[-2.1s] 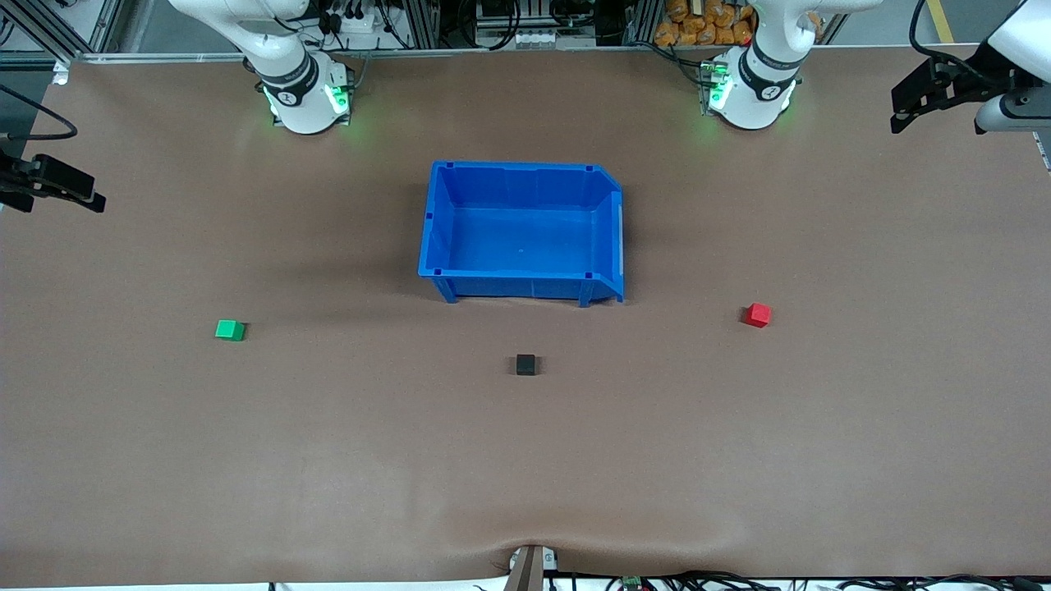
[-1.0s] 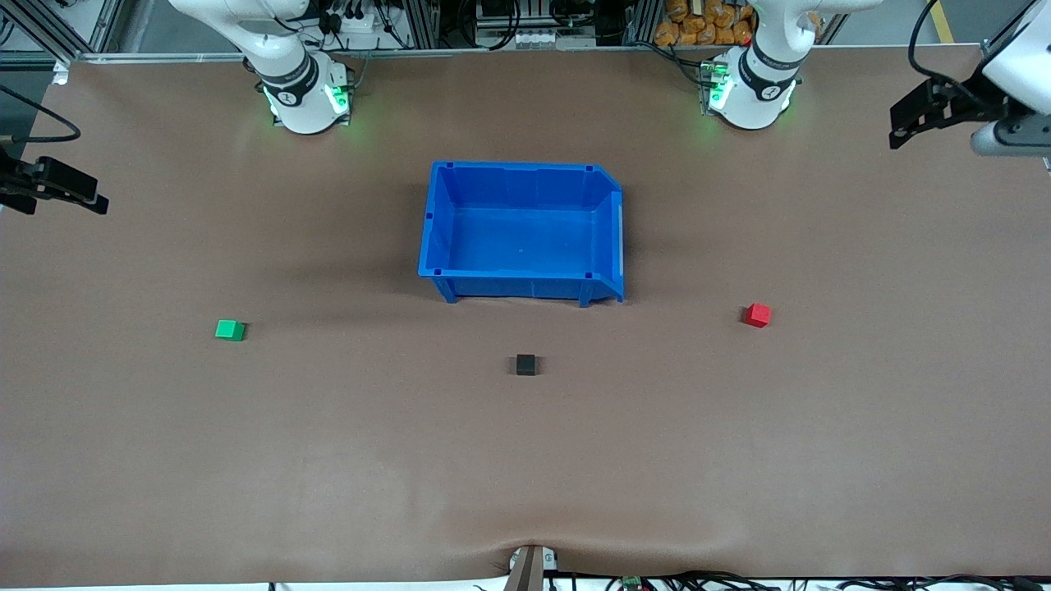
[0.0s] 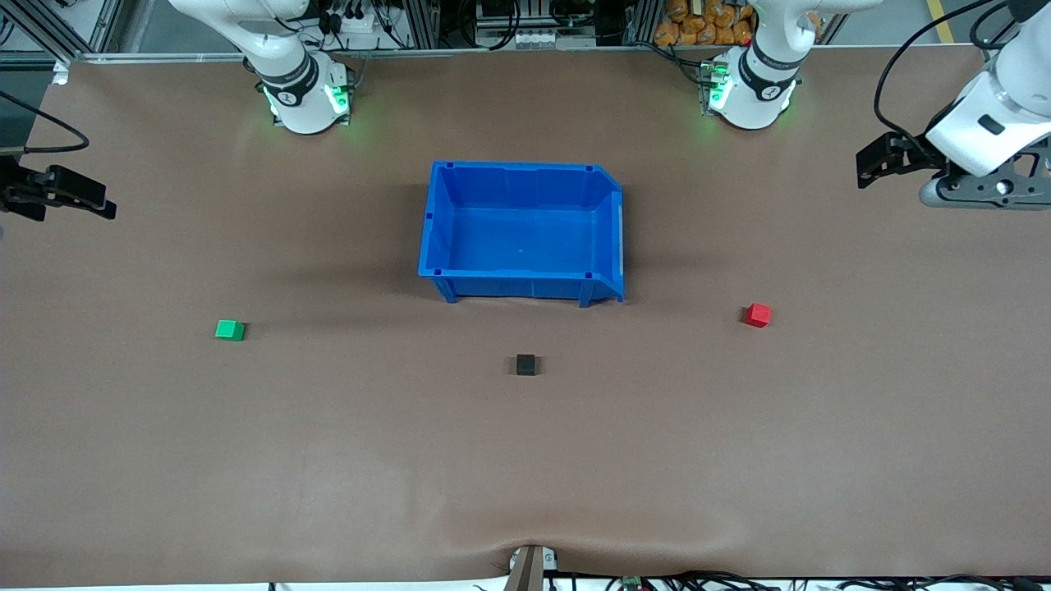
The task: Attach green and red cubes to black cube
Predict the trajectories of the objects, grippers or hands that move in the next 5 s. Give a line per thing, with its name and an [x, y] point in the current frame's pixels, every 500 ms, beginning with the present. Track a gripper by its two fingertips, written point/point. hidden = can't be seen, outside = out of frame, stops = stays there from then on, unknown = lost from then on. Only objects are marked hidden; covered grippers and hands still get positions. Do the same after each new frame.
robot's left gripper: [864, 187]/[933, 189] [845, 202]/[909, 204] [829, 226]/[888, 228] [816, 239]/[872, 241] [796, 257]/[848, 259] [769, 275]/[818, 280] [759, 290]/[806, 297] [748, 310]/[789, 318] [747, 317]/[781, 323] stops
robot's right gripper: [48, 215]/[113, 213] [55, 222]/[116, 216] [64, 226]/[122, 220] [74, 236]/[131, 229] [96, 247]/[150, 241] [115, 268]/[166, 264] [148, 308]/[196, 305] [185, 327]/[228, 325] [208, 336]/[249, 335] [212, 334]/[252, 333] [219, 333]/[244, 332]

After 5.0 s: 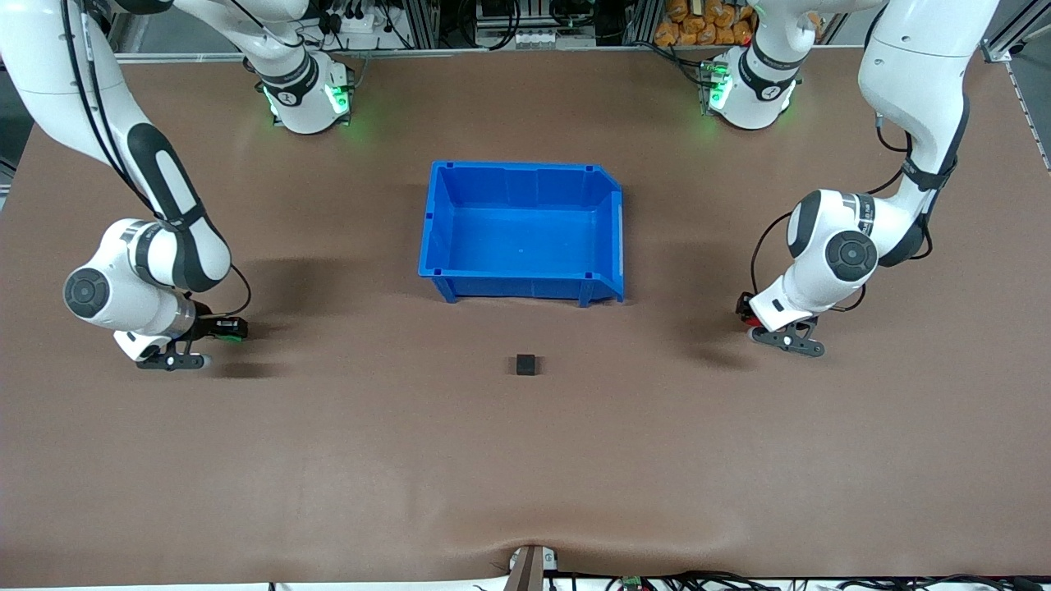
green cube: [230, 330] [223, 328] [222, 329] [212, 336] [192, 358] [202, 386] [227, 402] hidden hidden hidden hidden
red cube: [757, 315] [757, 315] [757, 315] hidden hidden hidden [708, 344] [664, 355] [619, 366] [588, 363] [573, 366]
robot's left gripper: [746, 319]/[778, 327] [746, 322]/[776, 330] [747, 323]/[775, 329] [750, 324]/[772, 329] [753, 325]/[771, 329] [744, 340]/[761, 337] [701, 365]/[711, 351] [652, 387]/[655, 368] [626, 379]/[627, 360] [590, 369]/[591, 350] [581, 370]/[581, 351]
robot's right gripper: [219, 333]/[244, 332] [217, 325]/[234, 325] [218, 326]/[235, 325] [206, 335]/[223, 328] [189, 362]/[204, 348] [189, 399]/[201, 380] [260, 420]/[263, 399] [321, 409]/[320, 389] [345, 398]/[343, 378] [351, 390]/[352, 370] [349, 389]/[351, 369]

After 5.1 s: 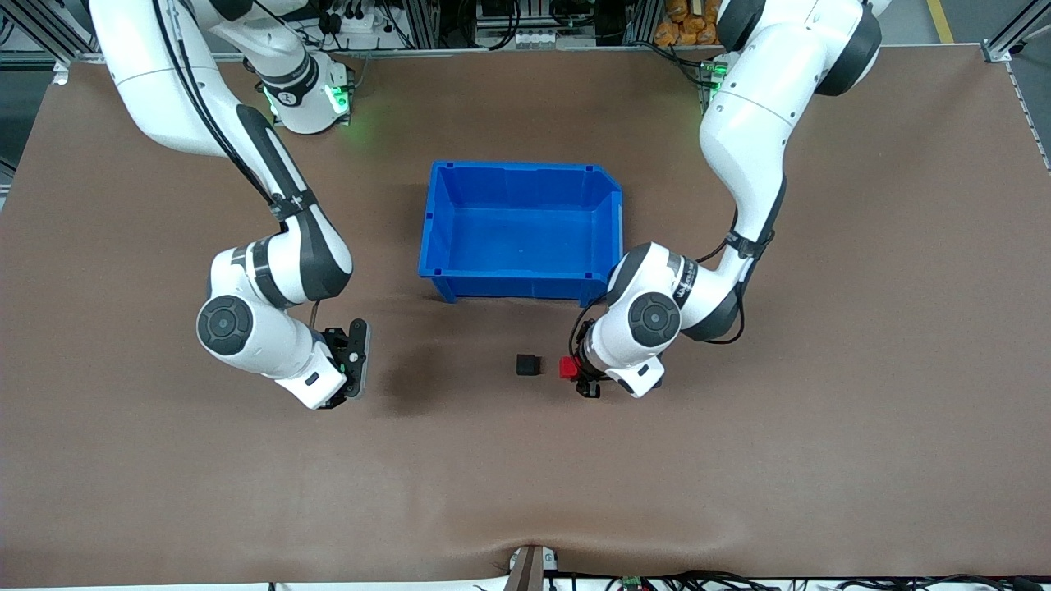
red cube: [570, 368] [558, 369] [547, 368] stops
robot's left gripper: [578, 374]/[577, 355] [562, 376]/[561, 357] [556, 375]/[556, 356] [556, 372]/[557, 354] [555, 371]/[555, 353] [551, 371]/[552, 344] [552, 364]/[556, 320] [607, 365]/[623, 315] [733, 322]/[770, 275] [867, 290]/[924, 259] [908, 256]/[972, 234]
robot's right gripper: [351, 388]/[353, 367] [353, 387]/[356, 367] [356, 389]/[358, 369] [356, 389]/[358, 369] [356, 389]/[358, 369] [367, 386]/[369, 366] [422, 379]/[425, 359] [477, 379]/[482, 360] [490, 377]/[494, 359] [496, 372]/[499, 354] [499, 372]/[502, 354]

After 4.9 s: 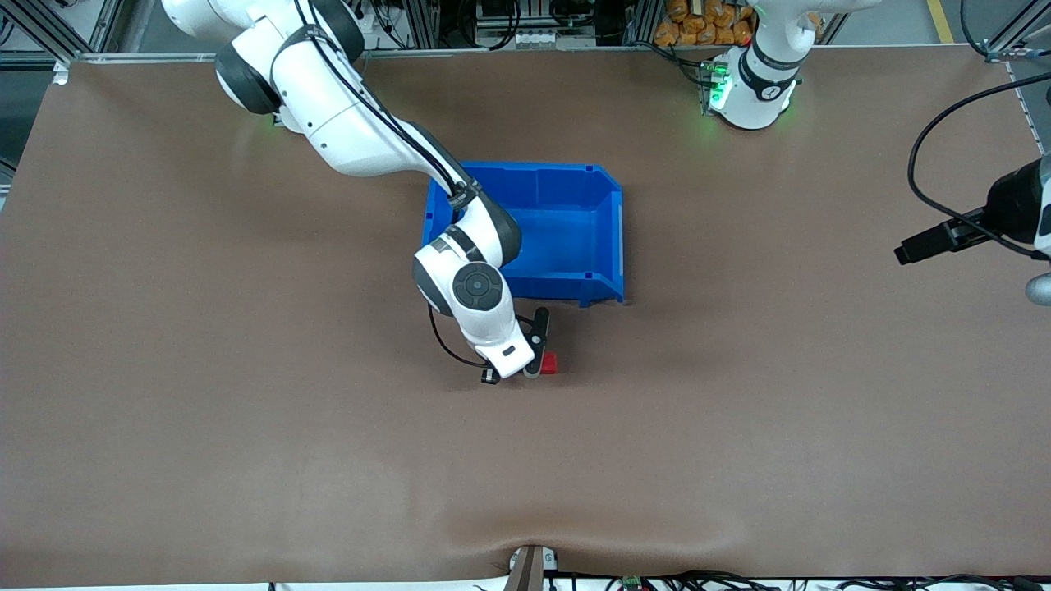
robot's left gripper: [904, 260]/[968, 237] [922, 234]/[989, 213] [919, 223]/[985, 203] [893, 201]/[959, 184] [897, 202]/[962, 186] [897, 203]/[962, 186] [895, 201]/[965, 187] [883, 185]/[953, 172] stops
robot's right gripper: [499, 371]/[502, 354] [506, 370]/[510, 353] [510, 376]/[516, 348] [497, 387]/[508, 345] [412, 401]/[436, 355] [257, 397]/[304, 349] [96, 337]/[161, 294] [13, 244]/[89, 219] [35, 195]/[104, 191] [38, 195]/[106, 194] [44, 201]/[112, 200]

